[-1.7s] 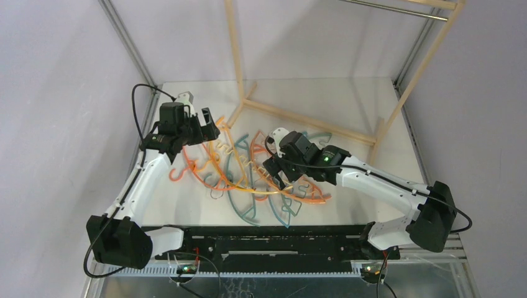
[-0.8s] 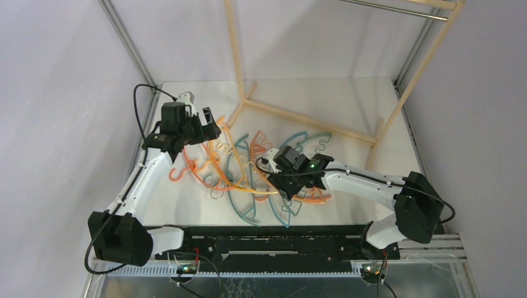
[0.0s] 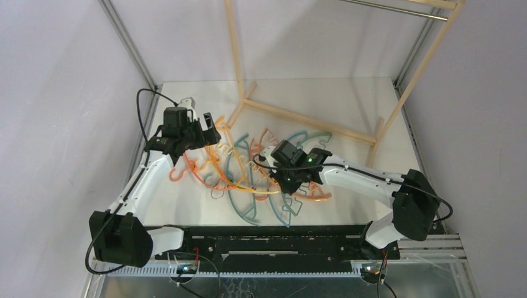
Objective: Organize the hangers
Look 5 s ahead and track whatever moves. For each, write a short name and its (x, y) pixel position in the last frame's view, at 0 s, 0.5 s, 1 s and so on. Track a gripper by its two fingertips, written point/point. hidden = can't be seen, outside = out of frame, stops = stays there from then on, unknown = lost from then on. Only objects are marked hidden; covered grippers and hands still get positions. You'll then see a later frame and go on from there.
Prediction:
orange wavy-bar hanger: (286, 168) (290, 143) (299, 103) (308, 59) (320, 37) (336, 37) (359, 43) (384, 54) (392, 62) (378, 59) (382, 58)
robot's left gripper: (198, 141)/(219, 136) (197, 136)/(218, 131) (204, 128)/(224, 122) (215, 123)/(232, 118) (217, 125)/(234, 120) (218, 123)/(235, 118) (218, 124)/(236, 118) (219, 124)/(236, 118) (220, 124)/(237, 118) stops
robot's right gripper: (285, 189)/(285, 189) (283, 155)/(283, 155) (291, 109)/(291, 109) (297, 68)/(297, 68) (304, 48)/(304, 48) (320, 44)/(320, 44) (338, 55)/(338, 55) (360, 66)/(360, 66) (373, 71)/(376, 73) (371, 77)/(388, 87) (324, 96)/(343, 95)

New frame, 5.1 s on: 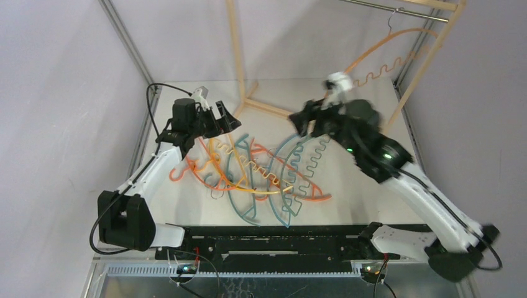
orange wavy-bar hanger: (385, 58) (371, 59) (378, 64) (386, 69) (385, 67) (379, 64) (374, 60) (369, 56) (386, 70) (392, 62) (391, 59)
green wavy-bar hanger: (302, 170) (302, 170) (302, 171) (302, 172) (307, 138) (313, 95) (317, 54) (306, 49) (301, 67) (299, 58) (315, 44)
red-orange plastic hanger: (203, 165) (203, 165) (203, 165) (203, 165) (201, 168) (199, 171) stops
robot's left gripper: (223, 128)/(240, 123) (220, 143)/(237, 137) (217, 145)/(235, 139) (216, 149)/(234, 143) (216, 153)/(233, 147) (215, 150)/(232, 144) stops
robot's right gripper: (289, 117)/(305, 110) (273, 172)/(283, 163) (279, 188)/(288, 183) (277, 190)/(284, 187) (281, 186)/(281, 186) (286, 128)/(286, 128) (299, 72)/(299, 72) (291, 63)/(291, 63) (290, 91)/(290, 91) (289, 82)/(289, 82) (302, 56)/(302, 56)

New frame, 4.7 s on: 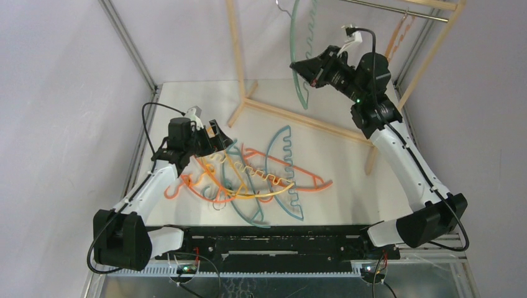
orange wavy-bar hanger: (392, 56) (390, 61) (388, 65) (390, 65) (390, 65) (381, 67) (388, 62) (387, 62) (386, 62) stops
green wavy-bar hanger: (303, 44) (325, 45) (343, 45) (346, 46) (347, 48) (345, 56) (340, 56) (343, 58) (345, 61) (341, 61) (340, 60)
red-orange plastic hanger: (197, 175) (197, 175) (197, 175) (197, 175) (197, 175) (197, 175) (197, 175) (197, 175) (197, 175) (197, 173) (206, 145)
robot's left gripper: (213, 147)/(231, 141) (213, 147)/(231, 141) (214, 148)/(232, 142) (216, 149)/(233, 143) (213, 150)/(231, 143) (200, 157)/(217, 148) (197, 159)/(214, 150) (191, 181)/(204, 166) (193, 203)/(201, 188) (198, 192)/(200, 189) (191, 166)/(191, 166)
robot's right gripper: (294, 63)/(294, 63) (309, 54)/(309, 54) (327, 62)/(328, 63) (327, 73)/(340, 74) (270, 102)/(283, 94) (259, 171)/(266, 162) (263, 192)/(268, 184) (261, 183)/(266, 174) (259, 182)/(264, 175) (263, 177)/(267, 171) (265, 175)/(270, 169)

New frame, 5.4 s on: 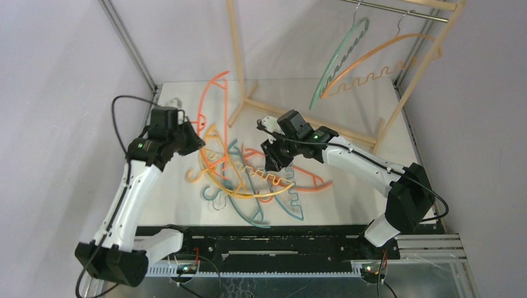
green wavy-bar hanger: (339, 59) (340, 57) (341, 54) stops
red-orange plastic hanger: (213, 124) (237, 100) (254, 73) (269, 59) (278, 55) (271, 51) (267, 52) (260, 50) (259, 51) (251, 57) (259, 52)
robot's left gripper: (203, 143)/(203, 143) (216, 109)/(216, 109) (233, 81)/(233, 81) (254, 63)/(254, 63) (255, 69)/(255, 69) (249, 74)/(249, 74) (244, 74)/(244, 74) (241, 73)/(241, 73) (242, 74)/(242, 74) (230, 83)/(236, 84) (200, 91)/(225, 91)
robot's right gripper: (266, 168)/(271, 163) (271, 141)/(276, 137) (267, 117)/(274, 112) (259, 109)/(265, 105) (254, 104)/(260, 101) (250, 108)/(256, 105) (243, 117)/(252, 110) (235, 108)/(247, 100) (235, 102)/(239, 100) (237, 105)/(237, 105) (239, 96)/(239, 96)

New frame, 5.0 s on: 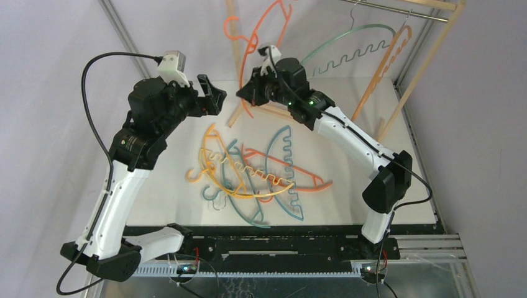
red-orange plastic hanger: (259, 52) (275, 32) (287, 17) (291, 14) (285, 15) (275, 15) (272, 15) (270, 18) (273, 24) (282, 21) (278, 18)
robot's left gripper: (199, 91)/(225, 92) (201, 98)/(226, 99) (200, 101)/(225, 102) (203, 99)/(227, 100) (205, 98)/(229, 99) stops
robot's right gripper: (240, 92)/(240, 92) (237, 53)/(237, 53) (255, 41)/(255, 41) (264, 45)/(264, 45) (257, 50)/(257, 50) (250, 55)/(250, 55) (249, 50)/(249, 50) (246, 65)/(246, 65) (255, 66)/(255, 66) (262, 59)/(262, 59) (259, 57)/(259, 57)

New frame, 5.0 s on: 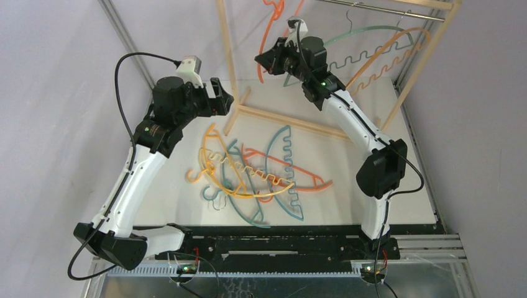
red-orange plastic hanger: (278, 18) (263, 19) (259, 17) (257, 33) (266, 37) (264, 41) (261, 43) (261, 40) (260, 38) stops
robot's left gripper: (209, 97)/(232, 97) (207, 100)/(230, 100) (200, 100)/(224, 99) (204, 106)/(227, 105) (212, 117)/(233, 115) (215, 154)/(231, 147) (214, 179)/(224, 170) (211, 177)/(219, 168) (204, 178)/(211, 170) (206, 176)/(211, 170) (212, 169)/(212, 169)
robot's right gripper: (259, 57)/(259, 57) (240, 60)/(240, 60) (233, 58)/(241, 57) (245, 70)/(262, 67) (268, 81)/(290, 73) (275, 104)/(296, 92) (265, 145)/(280, 130) (265, 147)/(279, 133) (266, 145)/(279, 134) (265, 149)/(276, 140) (265, 149)/(276, 140)

